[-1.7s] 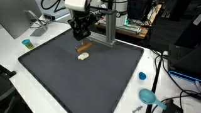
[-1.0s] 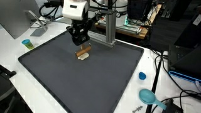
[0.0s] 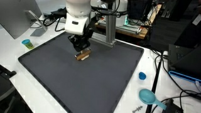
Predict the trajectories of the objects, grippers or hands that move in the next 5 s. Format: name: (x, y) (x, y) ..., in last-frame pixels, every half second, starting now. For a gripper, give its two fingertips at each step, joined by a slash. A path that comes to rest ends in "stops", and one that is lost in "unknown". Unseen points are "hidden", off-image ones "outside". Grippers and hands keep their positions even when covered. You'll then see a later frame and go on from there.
wooden dough roller: (83, 54) (82, 53) (82, 52) (82, 51) (82, 51) (83, 51) (84, 51) (86, 55) (88, 57) (82, 50) (77, 44)
gripper: (79, 46)/(86, 43) (79, 46)/(86, 44) (79, 46)/(85, 44) (78, 46)/(84, 44) (78, 45)/(85, 43) (82, 44)/(89, 42) (81, 46)/(87, 43) (84, 49)/(90, 46) (85, 51)/(91, 48) (75, 34)/(84, 32) (67, 27)/(76, 27)

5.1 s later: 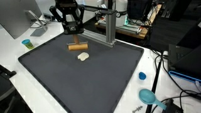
wooden dough roller: (77, 44) (80, 48) (80, 51) (81, 54) (82, 53) (86, 50) (85, 49) (78, 42) (74, 48) (81, 50) (82, 52)
gripper: (69, 29)/(77, 28) (72, 34)/(79, 34) (71, 38)/(77, 40) (73, 42)/(79, 44) (73, 42)/(79, 43) (76, 41)/(81, 43) (76, 39)/(81, 40) (67, 25)/(72, 26) (65, 31)/(68, 34) (73, 33)/(76, 36) (74, 36)/(76, 40)

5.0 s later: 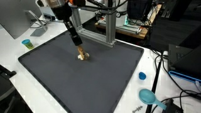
wooden dough roller: (82, 52) (80, 53) (83, 53) (87, 52) (90, 51) (89, 43) (88, 33) (89, 27) (93, 27) (95, 26) (97, 24)
gripper: (74, 36)/(76, 40) (72, 38)/(73, 42) (74, 39)/(76, 43) (77, 40)/(79, 44) (80, 40)/(81, 44) (79, 25)/(83, 27) (81, 9)/(86, 11) (83, 7)/(88, 9) (90, 11)/(95, 12) (90, 4)/(95, 5) (93, 3)/(98, 4)

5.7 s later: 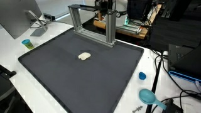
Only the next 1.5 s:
gripper: (97, 4)/(102, 6) (93, 2)/(102, 4) (93, 2)/(102, 3) (95, 1)/(105, 2)

